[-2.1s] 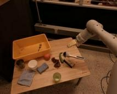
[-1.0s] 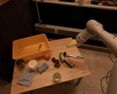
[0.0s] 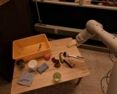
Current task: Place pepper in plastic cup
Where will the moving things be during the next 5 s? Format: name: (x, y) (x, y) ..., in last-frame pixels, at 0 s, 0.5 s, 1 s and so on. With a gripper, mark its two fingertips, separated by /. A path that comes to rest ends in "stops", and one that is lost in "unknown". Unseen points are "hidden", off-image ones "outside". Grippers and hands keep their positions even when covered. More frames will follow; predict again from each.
robot's right gripper: (67, 47)/(75, 45) (62, 48)/(71, 44) (60, 50)/(69, 47) (59, 55)/(67, 51) (59, 57)/(64, 54) (58, 58)/(63, 55) (60, 56)/(65, 53) (61, 57)/(65, 54) (60, 58)/(64, 55) (59, 59)/(63, 56) (58, 61)/(63, 58)

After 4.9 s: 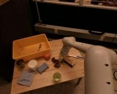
green pepper: (61, 58) (61, 58) (60, 57) (62, 58) (63, 60) (64, 60) (63, 62) (61, 68) (53, 74) (52, 72) (55, 72)
robot's right gripper: (58, 60)/(62, 57) (58, 61)/(62, 58) (60, 58)/(61, 58) (62, 56)/(62, 55) (65, 61)/(66, 60) (65, 62)/(66, 62) (65, 63)/(66, 62) (65, 72)/(65, 71) (56, 76)/(56, 74) (54, 74)/(54, 73) (58, 74)/(58, 73)

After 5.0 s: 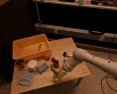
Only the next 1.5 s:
robot's right gripper: (58, 74)/(58, 73) (58, 77)/(58, 71) (58, 80)/(58, 68) (58, 80)/(58, 69)

